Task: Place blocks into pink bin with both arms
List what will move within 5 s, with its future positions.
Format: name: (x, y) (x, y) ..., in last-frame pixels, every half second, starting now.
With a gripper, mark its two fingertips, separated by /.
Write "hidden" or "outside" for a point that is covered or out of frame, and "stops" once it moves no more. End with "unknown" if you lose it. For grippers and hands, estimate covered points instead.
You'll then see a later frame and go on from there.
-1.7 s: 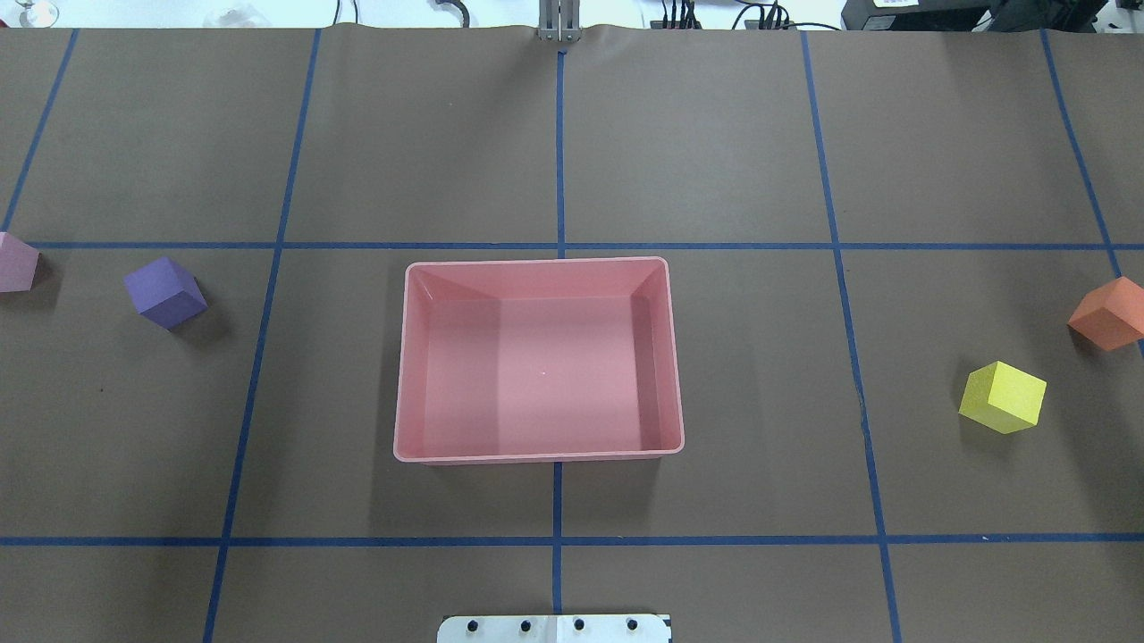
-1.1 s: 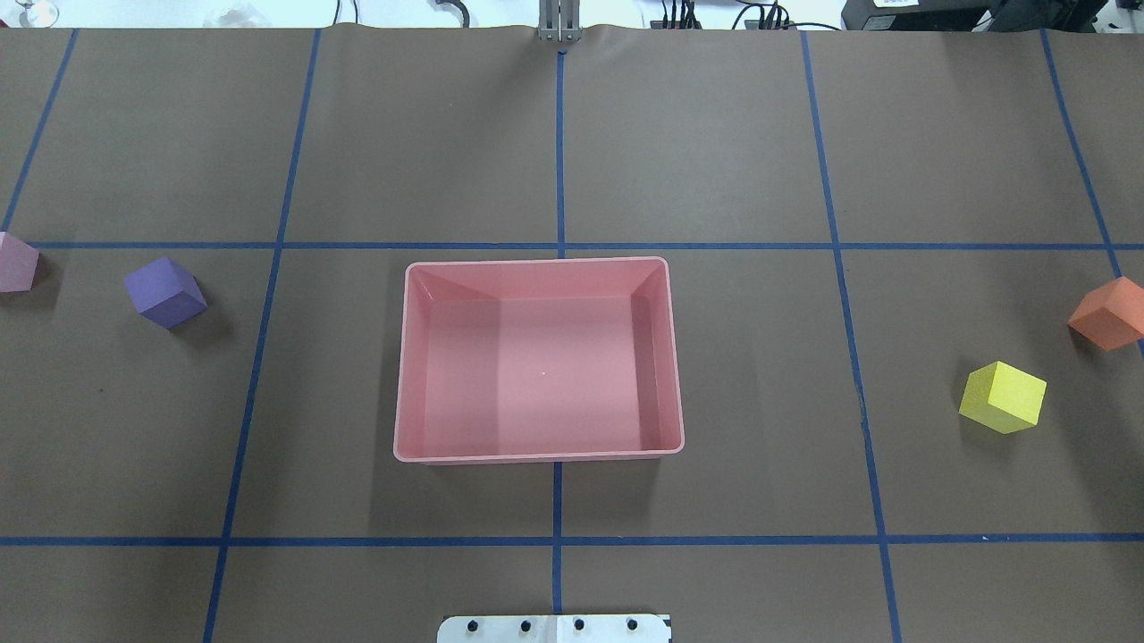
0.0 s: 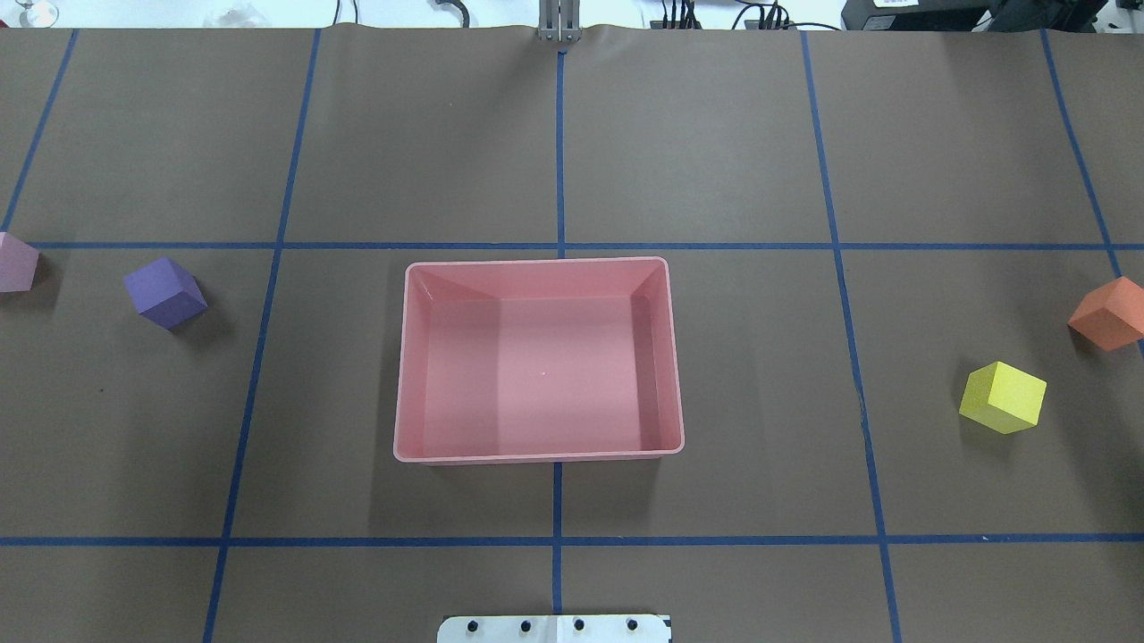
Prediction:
purple block: (166, 293) (166, 293) (166, 293) (166, 293) (166, 293) (173, 292) (182, 292) (205, 279) (278, 226) (408, 235) (504, 296)
robot's left gripper: outside outside (39, 206)/(77, 253) (108, 245)/(138, 294) (137, 256)/(165, 303) (147, 266)/(175, 311) (166, 285)/(194, 325) (189, 275)/(209, 303) (271, 216)/(302, 235) (407, 231)/(444, 239) (465, 266)/(524, 277)

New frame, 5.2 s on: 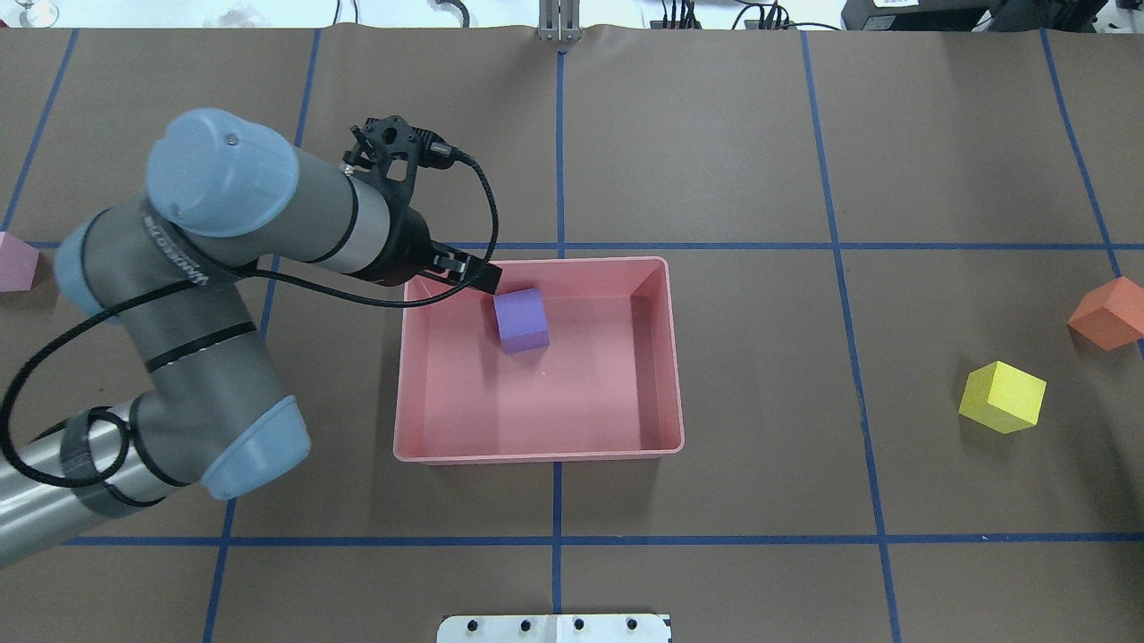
yellow block: (1003, 397) (1003, 397) (1003, 397) (1003, 397) (1003, 397) (999, 397) (971, 366) (894, 317) (752, 292) (623, 309) (624, 382)
robot's left gripper: (428, 261)/(492, 282) (249, 203)/(303, 249) (138, 157)/(185, 210) (130, 154)/(176, 207) (130, 154)/(176, 207) (131, 155)/(177, 207) (124, 152)/(170, 204) (32, 118)/(67, 172) outside outside outside
robot's right gripper: outside (1101, 304)/(1140, 268) (1035, 379)/(1069, 333) (1010, 404)/(1045, 355) (994, 419)/(1027, 371) (980, 426)/(1009, 382) (967, 396)/(992, 367) (866, 329)/(903, 318) (717, 289)/(765, 291) (594, 316)/(647, 323) (568, 316)/(651, 324)

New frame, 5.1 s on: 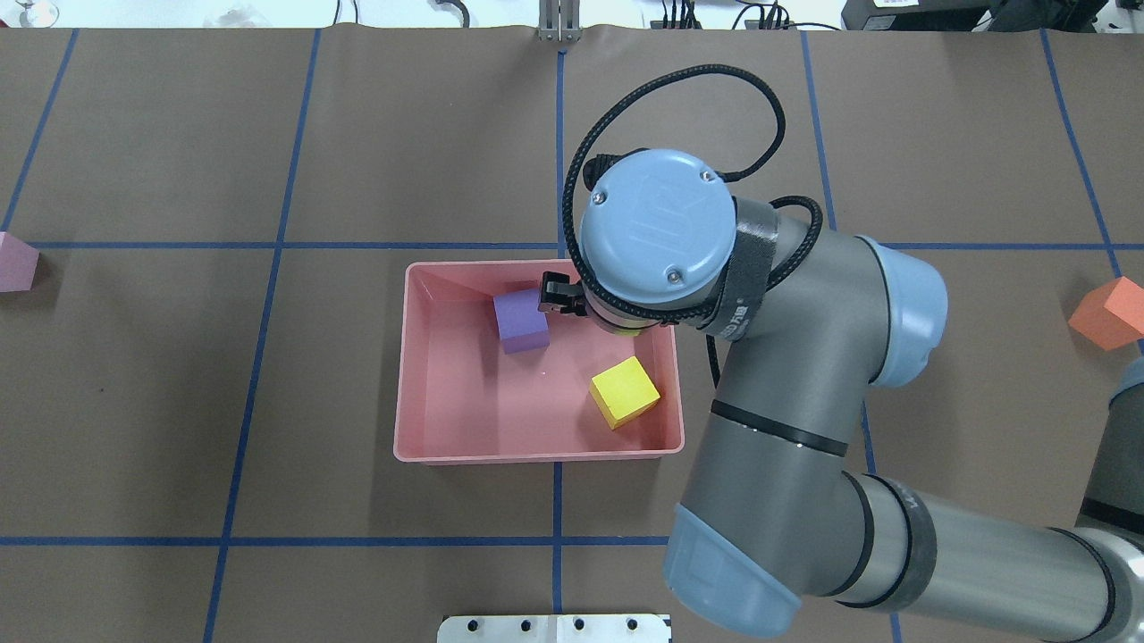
light pink block: (9, 263) (9, 263) (9, 263) (9, 263) (9, 263) (9, 263) (13, 258) (42, 226) (152, 182) (316, 209) (433, 266)
robot's left gripper: outside outside outside outside outside/(9, 258) outside/(25, 268) outside/(28, 271) (26, 231)/(67, 238) (132, 184)/(178, 186) (303, 217)/(350, 214) (419, 263)/(471, 262)
robot's right gripper: (573, 308)/(658, 316) (648, 228)/(737, 229) (785, 161)/(871, 147) (891, 147)/(972, 122) (912, 152)/(991, 124) (918, 158)/(997, 130) (921, 160)/(1000, 133) (953, 165)/(1029, 133) (1031, 184)/(1103, 148) (1091, 222)/outside outside

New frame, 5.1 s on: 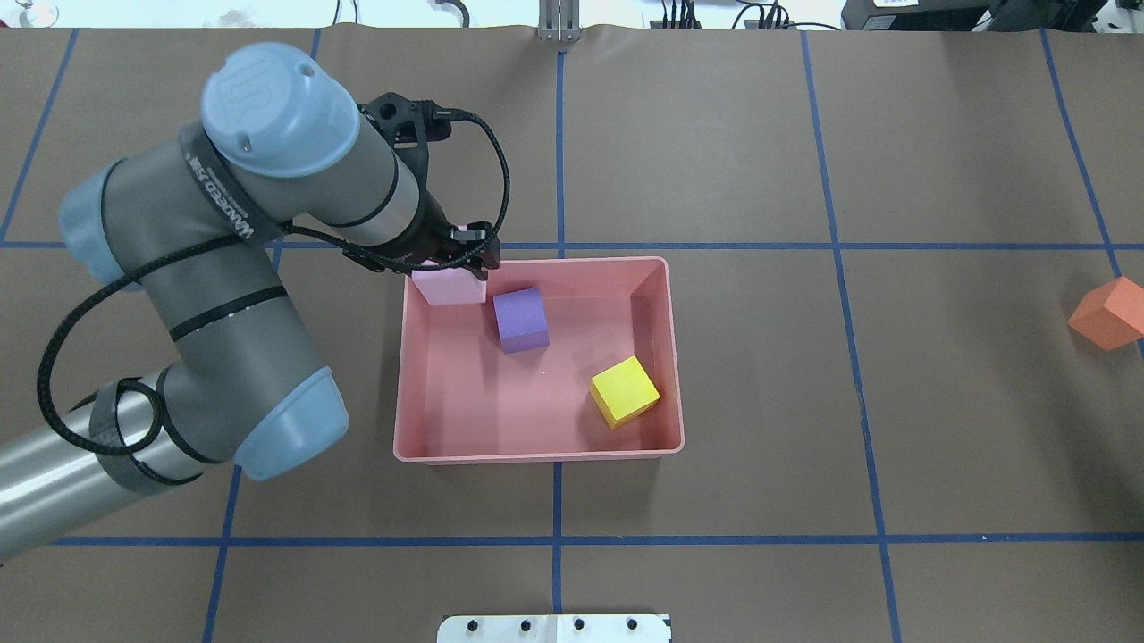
light pink block: (449, 273) (471, 354) (474, 364) stops
orange block: (1112, 314) (1112, 314) (1112, 314) (1112, 314) (1112, 314) (1112, 314) (1113, 313) (1098, 297) (1024, 245) (884, 226) (728, 246)
robot's left gripper: (424, 271)/(477, 271) (420, 329)/(497, 336) (416, 334)/(493, 341) (415, 334)/(493, 341) (415, 334)/(492, 341) (414, 333)/(491, 341) (412, 330)/(488, 338) (383, 321)/(458, 335) (235, 263)/(304, 293) (35, 191)/(98, 233) outside
robot's right gripper: outside outside outside (1142, 314)/outside (1118, 317)/outside (1109, 325)/outside (1103, 332)/(1132, 301) (1088, 316)/(1113, 291) (1013, 259)/(1043, 242) (861, 226)/(899, 220) (694, 250)/(741, 250)

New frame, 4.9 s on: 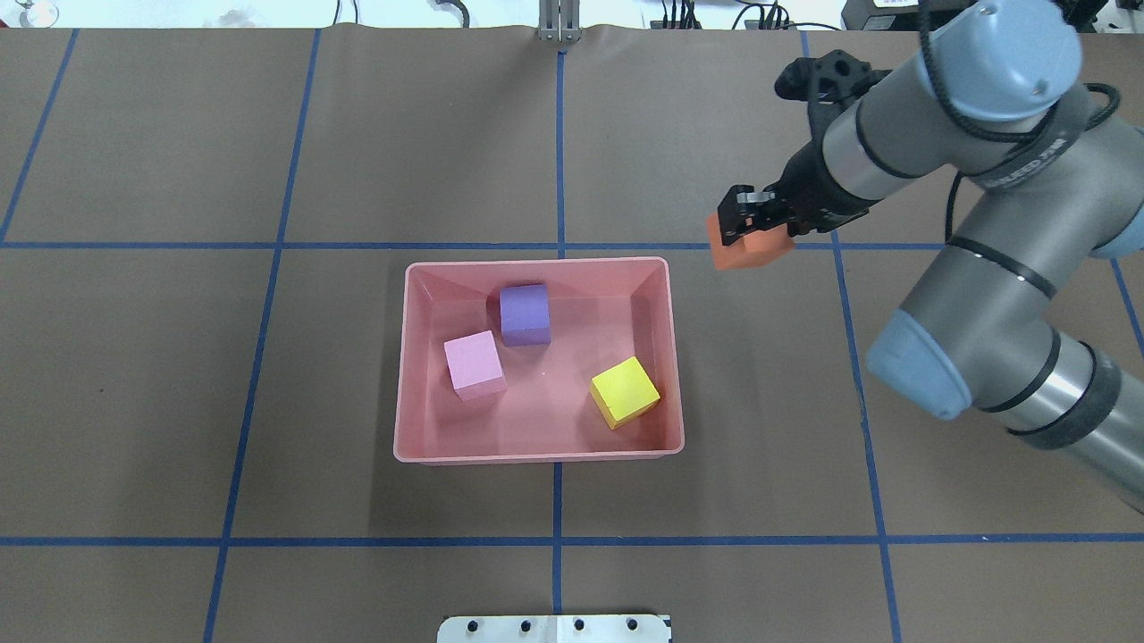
orange block: (749, 234) (609, 313) (550, 386) (558, 394) (568, 389) stops
robot's right gripper: (718, 241)/(764, 240) (579, 319)/(630, 321) (525, 355)/(601, 361) (566, 275)/(650, 278) (754, 142)/(836, 133) (982, 94)/(1057, 74) outside outside outside outside outside

